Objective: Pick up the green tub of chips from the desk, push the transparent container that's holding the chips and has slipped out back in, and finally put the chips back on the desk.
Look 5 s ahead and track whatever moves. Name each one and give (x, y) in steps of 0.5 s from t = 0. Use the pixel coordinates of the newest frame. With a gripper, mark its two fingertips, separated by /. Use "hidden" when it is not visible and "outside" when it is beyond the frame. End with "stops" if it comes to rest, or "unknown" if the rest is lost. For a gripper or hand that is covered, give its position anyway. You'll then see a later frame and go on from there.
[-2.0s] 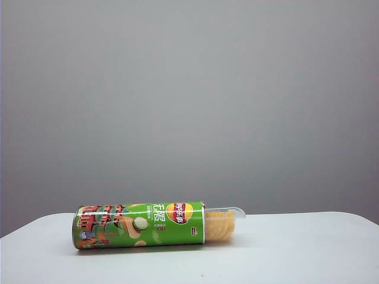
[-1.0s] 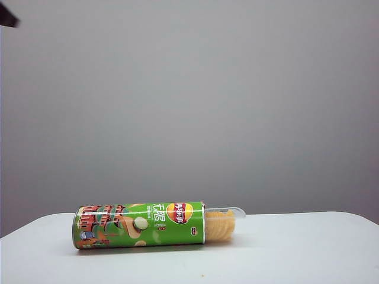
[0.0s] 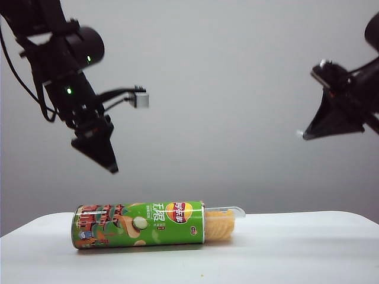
green tub of chips: (139, 225) (138, 226) (139, 225) (143, 219) (158, 195) (171, 187) (177, 180) (183, 178) (189, 178) (196, 178) (206, 169)
transparent tray of chips: (175, 225) (175, 225) (175, 224) (176, 219) (194, 193) (209, 186) (214, 178) (212, 177) (202, 177) (200, 178) (208, 169)
robot's left gripper: (116, 156)/(118, 163) (115, 179)/(113, 199) (112, 223)/(108, 248) (116, 218)/(114, 237) (129, 191)/(128, 207) (147, 183)/(145, 200) (151, 180)/(149, 197) (152, 180)/(150, 196) (166, 174)/(166, 192) (172, 176)/(174, 192) (178, 170)/(182, 185)
robot's right gripper: (304, 132)/(305, 133) (294, 151)/(295, 152) (292, 147)/(293, 148) (297, 149)/(298, 150) (299, 147)/(301, 159) (280, 147)/(282, 159) (275, 153)/(278, 165) (268, 163)/(268, 165) (254, 164)/(255, 166) (246, 164)/(246, 167) (247, 149)/(254, 177)

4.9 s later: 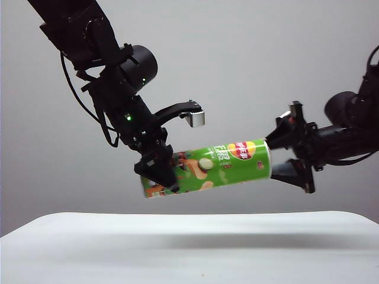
green tub of chips: (206, 169) (201, 170) (163, 196) (164, 226) (167, 228) stops
transparent tray of chips: (208, 169) (204, 170) (166, 196) (167, 226) (169, 228) stops
robot's left gripper: (179, 170)/(183, 186) (171, 171)/(174, 187) (135, 196)/(137, 210) (135, 227)/(136, 243) (132, 234)/(135, 255) (130, 214)/(136, 234) (114, 166)/(118, 181) (72, 65)/(91, 75) outside/(19, 52) outside outside
robot's right gripper: (244, 155)/(250, 174) (285, 141)/(290, 167) (278, 137)/(279, 137) (281, 152)/(282, 152) (281, 152)/(281, 152) (278, 150)/(279, 151) (279, 138)/(280, 139) (311, 74)/(313, 75) (360, 20)/(361, 21) outside outside

